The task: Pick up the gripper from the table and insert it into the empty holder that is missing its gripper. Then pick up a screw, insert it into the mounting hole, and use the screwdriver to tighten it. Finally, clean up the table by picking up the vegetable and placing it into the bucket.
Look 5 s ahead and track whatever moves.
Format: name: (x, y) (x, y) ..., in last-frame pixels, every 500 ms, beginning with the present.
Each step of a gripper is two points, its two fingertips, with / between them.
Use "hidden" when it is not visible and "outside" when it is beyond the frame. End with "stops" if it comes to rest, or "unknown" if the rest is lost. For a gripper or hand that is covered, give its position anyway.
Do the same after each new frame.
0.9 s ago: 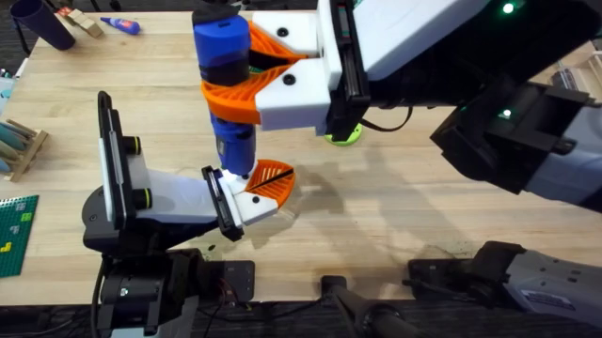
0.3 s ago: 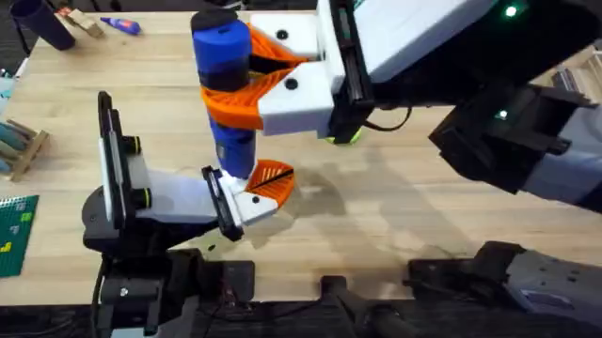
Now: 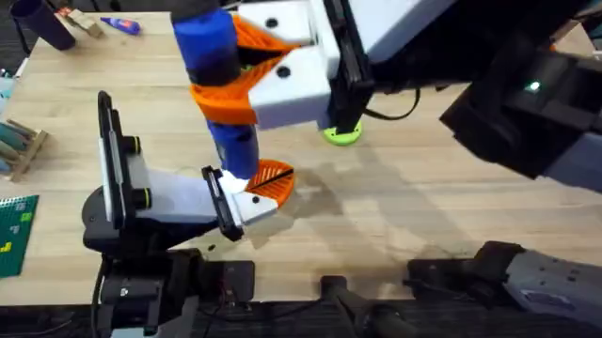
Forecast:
right gripper: (191, 92)/(201, 35) (187, 94)/(195, 33) (188, 100)/(196, 43) (183, 93)/(192, 34) (183, 94)/(191, 35) (185, 98)/(193, 40) stops

